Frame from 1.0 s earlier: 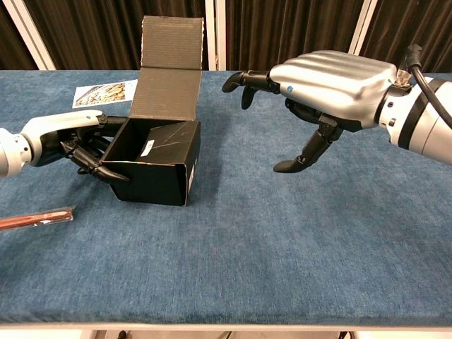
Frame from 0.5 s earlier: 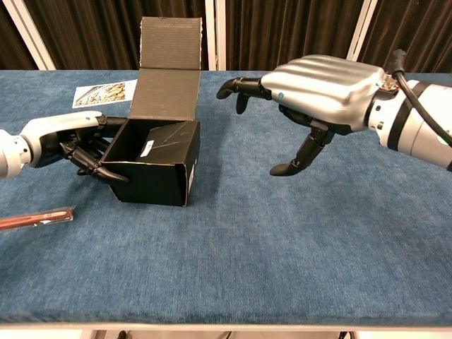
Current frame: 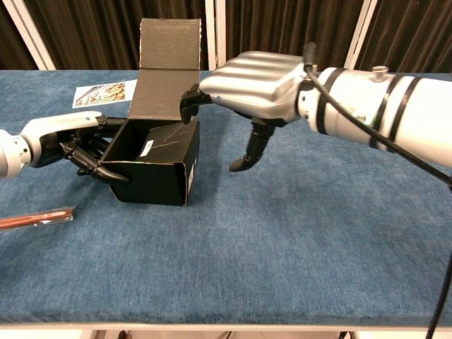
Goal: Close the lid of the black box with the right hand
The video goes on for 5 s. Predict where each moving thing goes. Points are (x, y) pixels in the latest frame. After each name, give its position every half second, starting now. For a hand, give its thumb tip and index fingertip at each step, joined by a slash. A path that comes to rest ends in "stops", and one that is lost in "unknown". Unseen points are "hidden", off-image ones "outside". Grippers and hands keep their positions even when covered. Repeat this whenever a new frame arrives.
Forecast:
black cardboard box: (159, 124) (157, 124) (157, 123) (155, 122) (155, 121) (153, 119) (152, 117) (152, 117) (154, 114) (143, 106) (136, 138)
left robot hand: (129, 181)/(138, 124) (129, 181)/(138, 124) (128, 180)/(137, 124) (125, 179)/(135, 123) (123, 178)/(134, 122) (122, 177)/(133, 120) (121, 177)/(132, 120) (120, 176)/(131, 118) (121, 175)/(133, 116) stops
right robot hand: (230, 168)/(186, 122) (217, 170)/(181, 136) (208, 179)/(171, 145) (209, 188)/(169, 154) (198, 181)/(165, 157) (191, 171)/(161, 151) (197, 173)/(153, 139) (203, 166)/(140, 108) (235, 147)/(193, 82) (179, 110)/(164, 44) (136, 114)/(107, 39)

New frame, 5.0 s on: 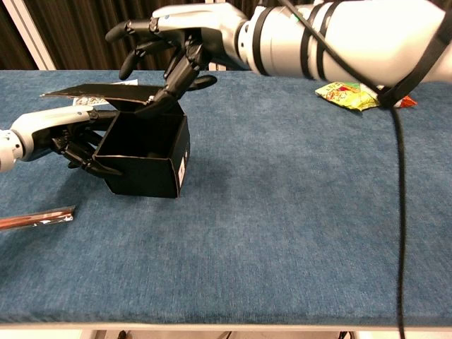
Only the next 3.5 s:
black cardboard box: (136, 138) (133, 138) (132, 143) (130, 154) (135, 161) (134, 149) (134, 146) (136, 145)
left robot hand: (122, 173)/(132, 117) (107, 169)/(117, 117) (93, 166)/(100, 109) (76, 158)/(97, 100) (79, 152)/(87, 96) (79, 147)/(86, 93) (76, 143)/(84, 87) outside
right robot hand: (136, 114)/(107, 39) (147, 111)/(110, 33) (123, 101)/(95, 27) (135, 132)/(98, 54) (145, 158)/(107, 91) (141, 154)/(114, 111) (172, 125)/(157, 90) (286, 49)/(297, 0)

